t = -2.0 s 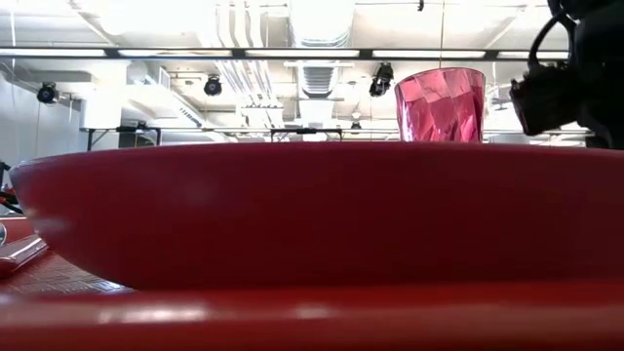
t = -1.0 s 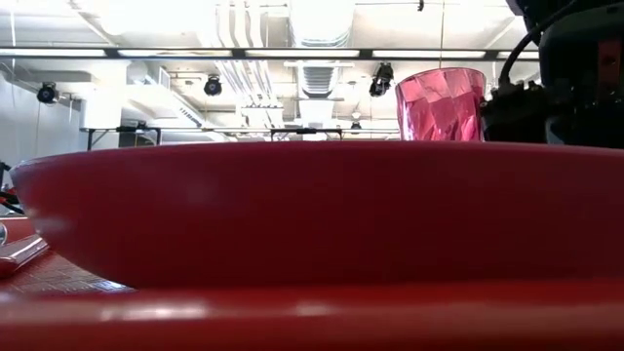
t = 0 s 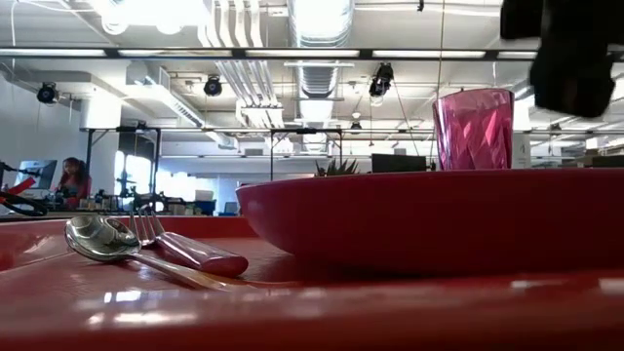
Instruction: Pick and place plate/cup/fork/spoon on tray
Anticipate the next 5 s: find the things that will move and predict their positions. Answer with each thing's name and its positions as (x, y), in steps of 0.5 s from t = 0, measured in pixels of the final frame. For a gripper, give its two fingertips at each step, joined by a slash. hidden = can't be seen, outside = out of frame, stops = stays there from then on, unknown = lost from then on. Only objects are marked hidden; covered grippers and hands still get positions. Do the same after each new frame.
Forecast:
red tray: (315, 282) (315, 282) (315, 282) (313, 280) (312, 271) (312, 258) (312, 251) stops
dark pink plate: (441, 222) (441, 222) (441, 222) (438, 222) (409, 219) (364, 216) (337, 214) stops
translucent pink cup: (475, 161) (475, 161) (475, 161) (473, 161) (464, 161) (452, 162) (445, 163) stops
fork with pink handle: (188, 247) (188, 247) (188, 247) (185, 246) (177, 241) (167, 232) (162, 227) stops
metal spoon: (137, 253) (137, 253) (137, 253) (132, 252) (125, 245) (120, 233) (117, 226) stops
robot's left gripper: outside (169, 125)/(169, 125) (181, 178)/(181, 178) (154, 228)/(154, 228) (166, 236)/(165, 236) (193, 225)/(193, 225) (236, 183)/(236, 183) (232, 33)/(232, 33) (209, 5)/(209, 5) (219, 20)/(219, 20) (216, 15)/(216, 15)
robot's right gripper: (538, 116)/(537, 123) outside outside outside outside outside outside outside (492, 198)/(492, 198) (441, 186)/(441, 187) (434, 212)/(434, 212)

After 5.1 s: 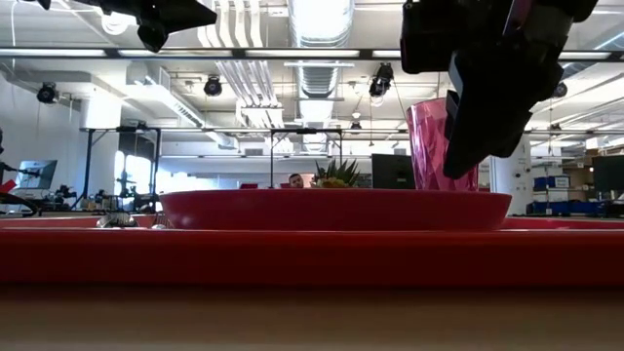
dark pink plate: (335, 214) (335, 214) (338, 214) (399, 214) stops
fork with pink handle: (162, 227) (162, 227) (162, 227) (162, 227) (162, 227) (162, 227) (162, 227) (162, 227) (187, 227) (199, 227) (202, 227)
robot's left gripper: (216, 16)/(216, 15) (216, 17)/(216, 16) (216, 16)/(216, 16) (216, 16)/(216, 16) (203, 84)/(203, 84) (187, 162)/(187, 162) (179, 182)/(179, 182) (161, 205)/(161, 205) (172, 233)/(172, 233) (209, 199)/(209, 199) (166, 199)/(166, 199)
robot's right gripper: (435, 214)/(435, 214) (440, 225)/(440, 226) (476, 251)/(476, 251) (536, 261)/(536, 261) outside outside outside outside outside outside outside

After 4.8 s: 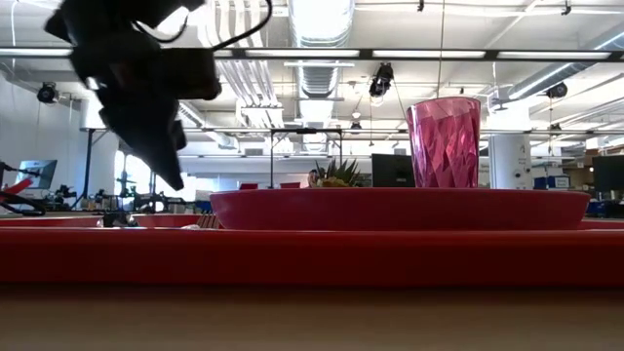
dark pink plate: (399, 214) (399, 214) (399, 214) (399, 214) (399, 214) (393, 214) (385, 214) stops
fork with pink handle: (201, 227) (203, 227) (204, 227) (205, 227) (205, 227) (197, 228) (186, 228) (186, 228) (186, 228) (185, 228) (175, 228)
metal spoon: (117, 226) (117, 226) (117, 226) (117, 226) (117, 226) (109, 226) (99, 226) stops
robot's left gripper: (185, 188)/(185, 188) (166, 227)/(166, 227) (201, 216)/(201, 216) (129, 230)/(129, 230) (143, 229)/(143, 229) (104, 249)/(104, 249) (104, 210)/(104, 210) (192, 208)/(192, 208) (192, 219)/(192, 219) (192, 223)/(192, 223) (160, 224)/(160, 224)

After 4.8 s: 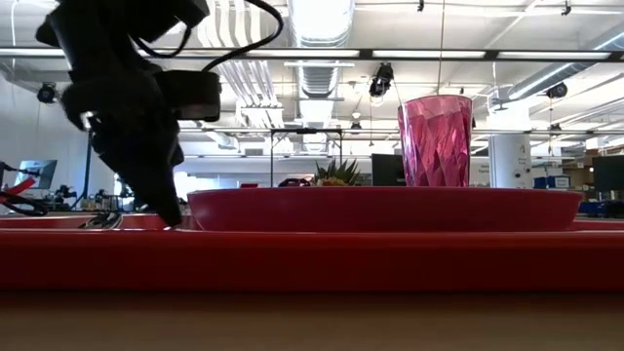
fork with pink handle: (181, 228) (167, 228) (163, 228) (156, 228) (146, 228) (141, 227) stops
robot's left gripper: (178, 227)/(178, 227) (138, 222)/(138, 222) (163, 222)/(163, 222) (166, 239)/(166, 239) (119, 236)/(119, 236) (192, 147)/(192, 147) outside outside (133, 3)/(133, 3) (122, 40)/(122, 40) (141, 36)/(141, 36)

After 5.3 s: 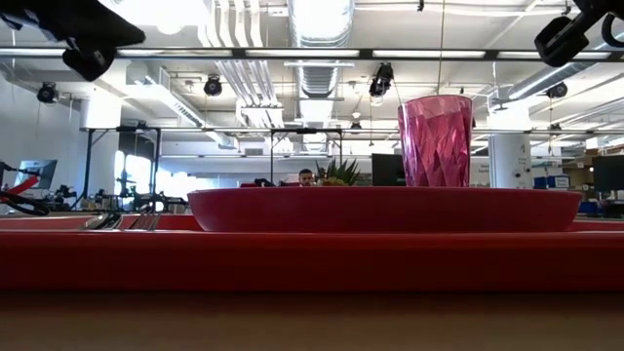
robot's left gripper: (144, 40)/(144, 40) outside outside outside outside outside outside (58, 62)/(58, 62) (100, 58)/(100, 58) (109, 47)/(109, 47) (143, 62)/(143, 62)
robot's right gripper: outside outside outside outside outside (573, 3)/(572, 3) (558, 27)/(557, 27) (563, 37)/(563, 37) (566, 41)/(566, 41) (562, 52)/(562, 52) (519, 63)/(519, 63)

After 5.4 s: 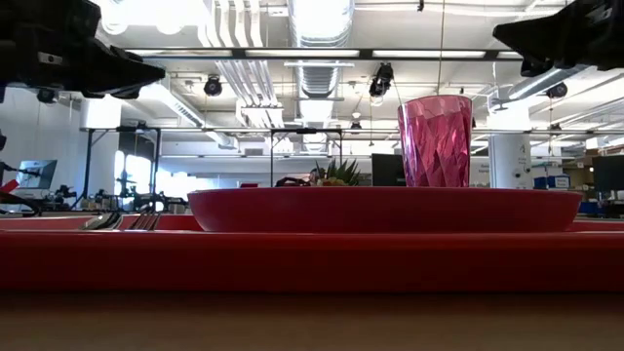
robot's left gripper: (161, 75)/(161, 75) (151, 75)/(151, 75) (140, 66)/(140, 66) (134, 87)/(134, 87) stops
robot's right gripper: (497, 79)/(497, 79) (503, 114)/(502, 114) (512, 118)/(512, 119) (513, 133)/(513, 133) stops

